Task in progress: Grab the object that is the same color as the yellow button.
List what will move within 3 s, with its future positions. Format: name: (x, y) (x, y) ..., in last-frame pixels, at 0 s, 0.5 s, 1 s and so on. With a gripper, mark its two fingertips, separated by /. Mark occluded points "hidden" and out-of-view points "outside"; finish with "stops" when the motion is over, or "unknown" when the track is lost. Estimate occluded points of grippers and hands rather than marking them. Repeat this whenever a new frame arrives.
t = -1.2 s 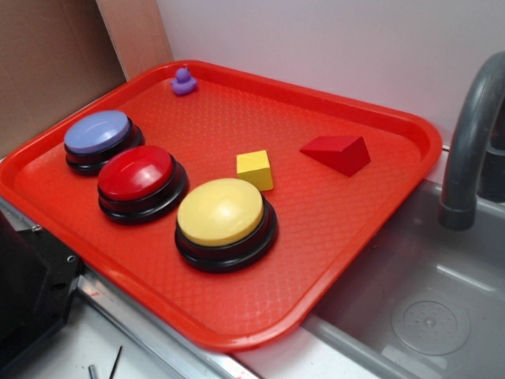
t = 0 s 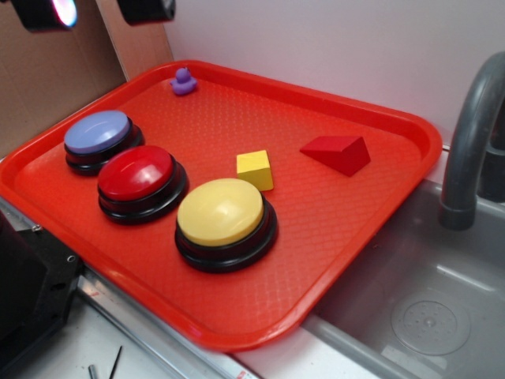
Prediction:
yellow cube: (255, 171) (255, 171) (255, 171) (264, 169) (269, 167) hidden hidden
robot's right gripper: (85, 37)/(162, 28) (178, 103)/(251, 85) (227, 158)/(293, 147) (241, 181)/(304, 174) (255, 181)/(304, 174) (232, 132)/(283, 131) (200, 29)/(255, 27)

